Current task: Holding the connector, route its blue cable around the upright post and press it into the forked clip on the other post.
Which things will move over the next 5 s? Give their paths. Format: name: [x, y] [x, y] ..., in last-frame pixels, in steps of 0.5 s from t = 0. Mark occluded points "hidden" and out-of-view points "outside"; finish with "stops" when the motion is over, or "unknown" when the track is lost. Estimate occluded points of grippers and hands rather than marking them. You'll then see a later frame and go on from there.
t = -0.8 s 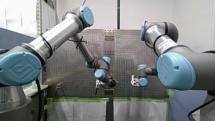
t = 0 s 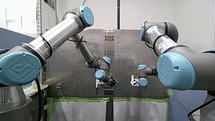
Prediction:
thin blue cable with connector: [125, 91] [125, 91] [124, 91] [121, 89] [119, 88] [117, 87] [115, 85] [112, 84] [110, 83] [108, 82] [108, 81]
robot's left gripper: [114, 83] [114, 83] [112, 82] [109, 75] [108, 72] [106, 68] [102, 65] [98, 64] [96, 60] [95, 59] [94, 64]
robot's right gripper: [142, 82] [142, 82] [142, 82] [141, 82] [141, 82] [140, 82] [140, 82] [140, 82] [140, 82] [140, 82] [139, 76]

